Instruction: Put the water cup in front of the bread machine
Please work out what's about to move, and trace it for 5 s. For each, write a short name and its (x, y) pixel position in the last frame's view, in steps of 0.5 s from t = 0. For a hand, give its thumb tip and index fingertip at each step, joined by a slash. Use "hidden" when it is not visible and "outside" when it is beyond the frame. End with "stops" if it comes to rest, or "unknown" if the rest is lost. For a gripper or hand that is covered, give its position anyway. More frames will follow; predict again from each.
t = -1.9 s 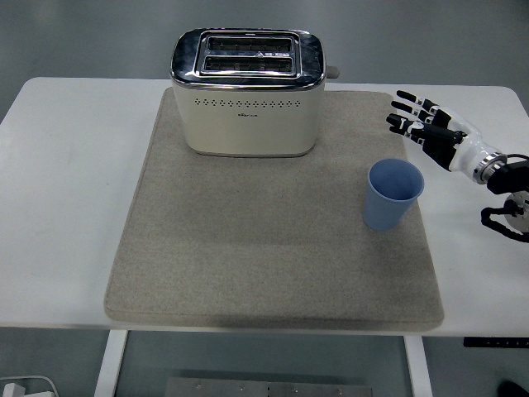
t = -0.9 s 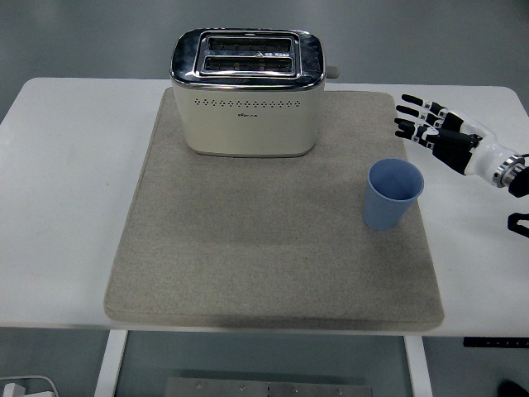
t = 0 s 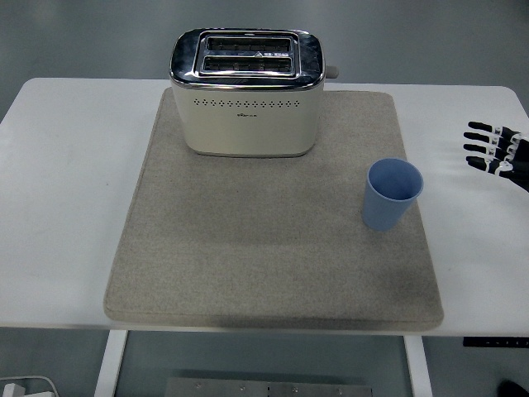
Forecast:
black and white robot hand: (467, 160)/(469, 124) (475, 164)/(482, 131) (471, 166)/(479, 132) (465, 166)/(473, 132) (443, 166)/(451, 131) (446, 191)/(447, 151) (428, 198)/(431, 159) (417, 202)/(420, 163) (407, 206)/(412, 168) (399, 207)/(406, 169) (391, 207)/(401, 170)

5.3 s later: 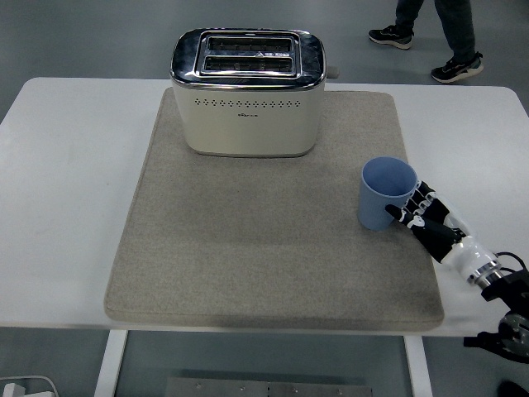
blue plastic cup: (386, 192) (378, 191) (370, 193) (368, 192) (344, 166) (296, 158) (252, 158) (239, 164) (252, 163) (255, 166) (259, 170)
black and white robot hand: (386, 208)/(398, 172) (374, 204)/(388, 169) (365, 204)/(378, 170) (364, 201)/(376, 168) (339, 175)/(352, 141) (290, 167)/(303, 131) (245, 166)/(257, 129) (232, 172)/(243, 135) (245, 170)/(255, 135) (243, 173)/(255, 132) (245, 178)/(257, 132)

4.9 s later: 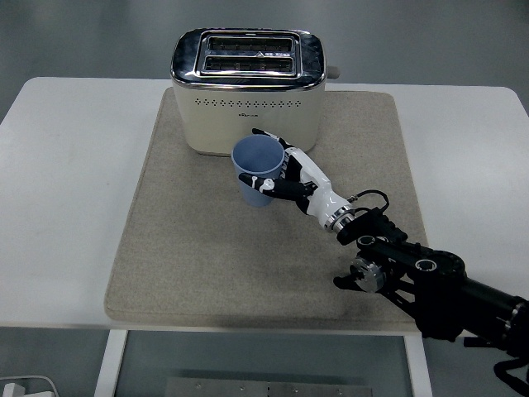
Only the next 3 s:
blue plastic cup: (258, 170) (262, 170) (270, 171) stops
black and white robot hand: (240, 176)/(253, 131) (260, 183)/(269, 136) (284, 182)/(296, 137) (334, 171)/(346, 130) (363, 137)/(376, 113) (353, 115)/(367, 91) (354, 125)/(365, 99)

